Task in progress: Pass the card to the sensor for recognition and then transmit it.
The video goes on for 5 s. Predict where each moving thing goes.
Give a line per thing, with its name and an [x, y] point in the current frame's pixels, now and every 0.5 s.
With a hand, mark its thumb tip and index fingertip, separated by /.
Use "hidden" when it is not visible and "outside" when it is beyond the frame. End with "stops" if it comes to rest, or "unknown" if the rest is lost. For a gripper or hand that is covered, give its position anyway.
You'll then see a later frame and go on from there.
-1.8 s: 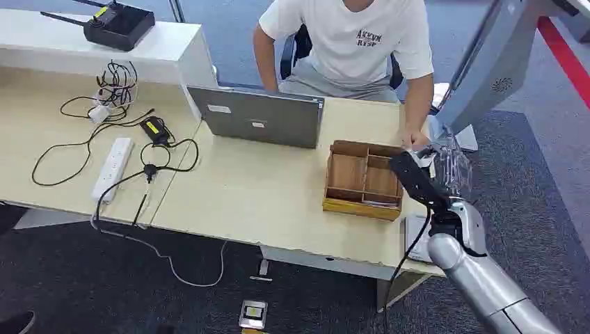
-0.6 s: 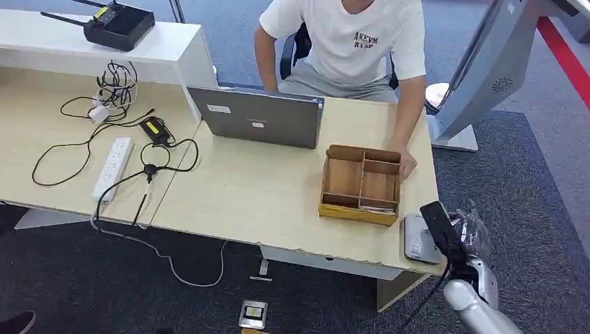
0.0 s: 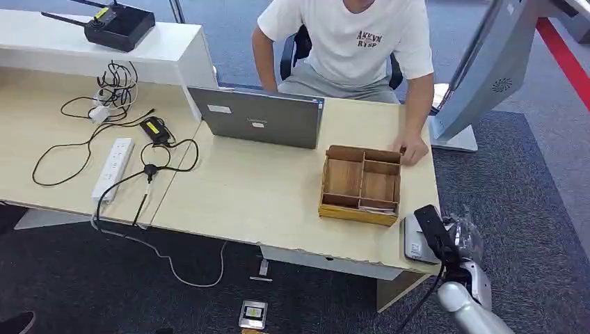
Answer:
white card: [444, 230] [442, 229] [446, 144] [417, 115] [394, 91] hidden hidden hidden hidden hidden hidden
right robot hand: [441, 232]/[444, 220] [438, 232]/[442, 220] [442, 150]/[446, 135] [416, 122]/[417, 108] [395, 101]/[396, 84] [397, 107]/[407, 78] [396, 127]/[410, 88] [390, 166]/[401, 122] [384, 206]/[393, 157] [380, 222]/[389, 172] [378, 223]/[387, 174]
human hand on the right: [394, 154]/[402, 164] [402, 157]/[407, 163] [403, 121]/[406, 137] [391, 101]/[394, 114] [383, 88]/[388, 97] [395, 101]/[399, 109] [400, 108]/[405, 117] [396, 107]/[401, 120] [391, 105]/[396, 123] [387, 110]/[392, 127] [385, 121]/[387, 133]

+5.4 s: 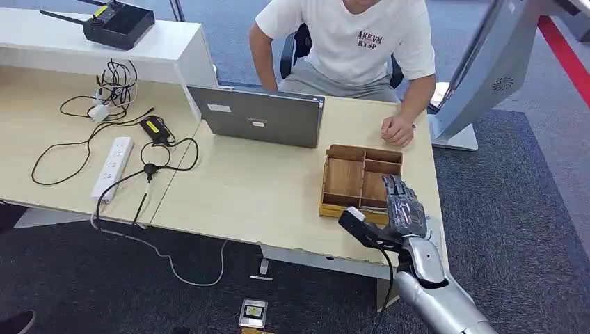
patterned beige card: [377, 210] [377, 210] [377, 210] [377, 210] [377, 210] [377, 210] [376, 212] [377, 204] [384, 171] [391, 127] [397, 99]
right robot hand: [376, 224]/[385, 176] [377, 222]/[387, 174] [378, 220]/[388, 172] [379, 222]/[388, 175] [380, 225]/[387, 180] [380, 220]/[384, 191] [378, 218]/[378, 204] [380, 208]/[378, 198] [392, 172]/[388, 162] [403, 128]/[395, 119] [404, 106]/[402, 94]
human hand on the right: [383, 129]/[384, 138] [382, 130]/[383, 139] [381, 131]/[383, 140] [381, 131]/[383, 140] [381, 131]/[383, 140] [380, 132]/[383, 140] [380, 132]/[383, 141] [382, 131]/[383, 140] [386, 114]/[387, 125] [388, 86]/[391, 98] [385, 92]/[393, 100]

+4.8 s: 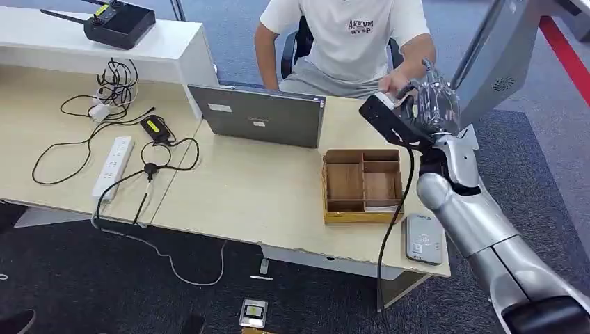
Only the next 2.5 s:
patterned beige card: [397, 99] hidden hidden [372, 125] [369, 135] [369, 135]
right robot hand: [404, 104]/[400, 93] [404, 109]/[406, 95] [404, 113]/[407, 99] [412, 129]/[445, 78] [556, 207]/[589, 175] outside
human hand on the right: [382, 88]/[390, 95] [391, 98]/[396, 108] [393, 106]/[398, 115] [376, 130]/[379, 141] [374, 141]/[374, 154] [373, 142]/[374, 154]

